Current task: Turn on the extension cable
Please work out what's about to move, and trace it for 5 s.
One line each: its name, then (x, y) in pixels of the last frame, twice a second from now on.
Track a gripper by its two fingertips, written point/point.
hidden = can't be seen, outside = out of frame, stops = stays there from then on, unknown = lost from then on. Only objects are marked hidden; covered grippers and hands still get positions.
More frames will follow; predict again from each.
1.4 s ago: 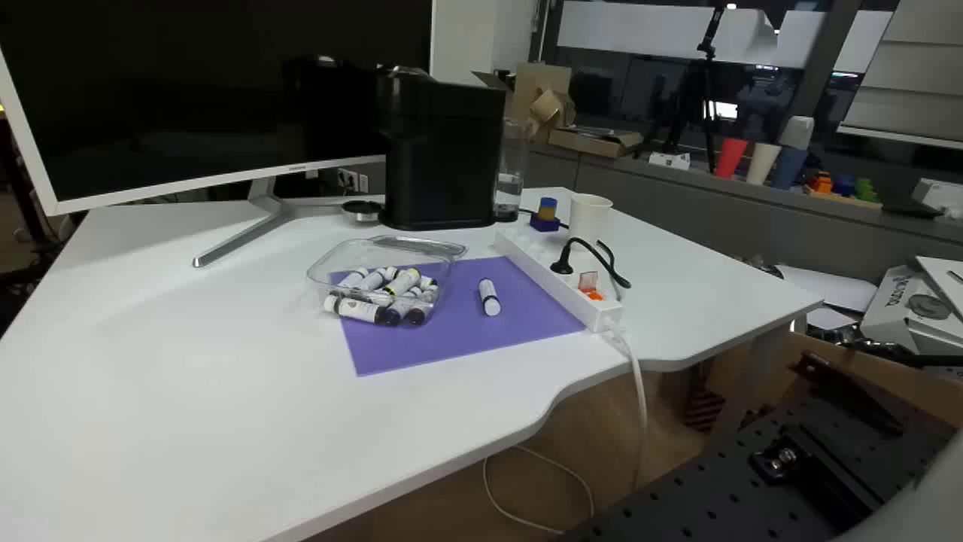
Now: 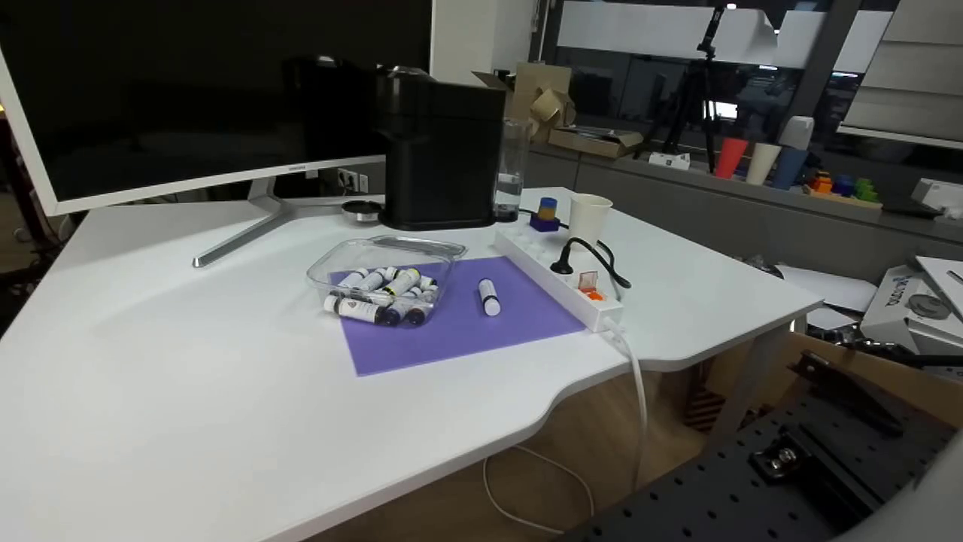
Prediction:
gripper: outside (699, 80)/(645, 90) (698, 133)/(649, 149) (684, 161)/(635, 172) (661, 218)/(631, 225) (630, 255)/(624, 257) (626, 271)/(625, 272) (609, 279)/(608, 279) (604, 284)/(604, 284) stops

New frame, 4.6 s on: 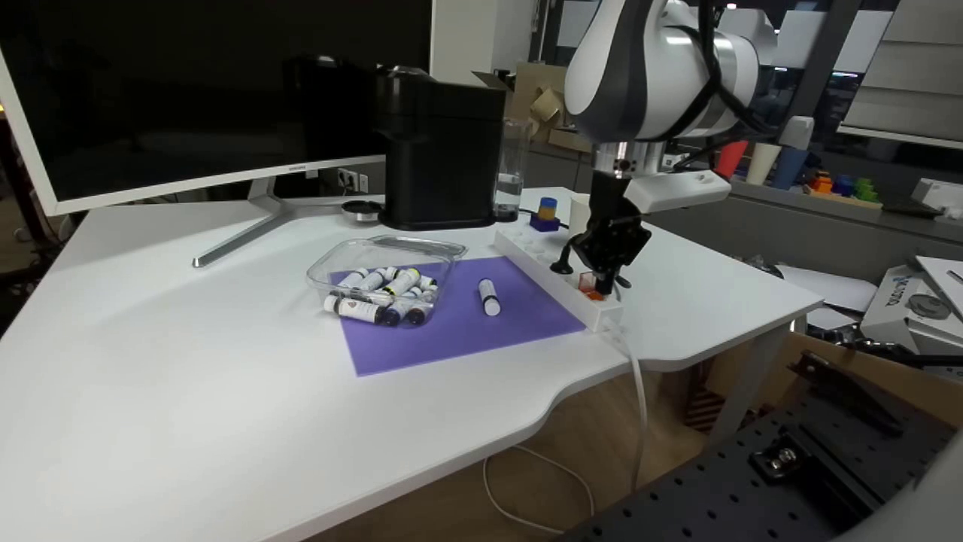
gripper: (602, 289)/(602, 289) (599, 291)/(598, 291) (598, 293)/(598, 293) (597, 292)/(596, 292) (596, 292)/(595, 292) (596, 292)/(596, 292) (597, 293)/(596, 293) (599, 294)/(598, 294) (605, 285)/(605, 285) (645, 238)/(624, 244) (680, 158)/(639, 179)

